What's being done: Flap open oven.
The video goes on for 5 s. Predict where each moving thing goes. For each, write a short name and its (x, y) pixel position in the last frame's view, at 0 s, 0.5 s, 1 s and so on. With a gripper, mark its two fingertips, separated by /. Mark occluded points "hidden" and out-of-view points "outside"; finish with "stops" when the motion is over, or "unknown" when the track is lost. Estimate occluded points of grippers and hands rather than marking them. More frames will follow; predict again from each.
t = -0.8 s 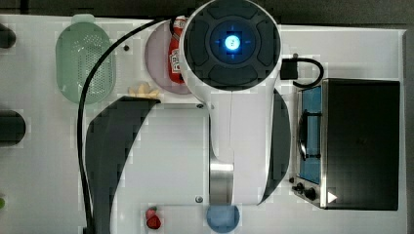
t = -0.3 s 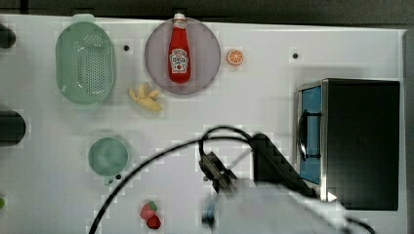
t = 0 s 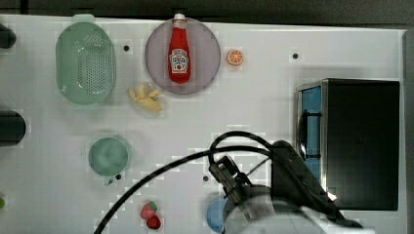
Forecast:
blue oven door with black handle: (310, 134) (310, 134) (310, 134) (310, 134) (310, 134) (310, 134) (310, 134) (310, 134) (304, 134) (286, 133) (276, 133)
gripper: (253, 203)/(228, 169) (244, 187)/(234, 172) (288, 179)/(276, 169) (341, 166)/(328, 160) (340, 142)/(326, 140) (327, 142)/(315, 141) (324, 141)/(312, 140) (322, 141)/(311, 141) (304, 137)/(293, 138) (276, 133)/(267, 133) (250, 136)/(242, 138)

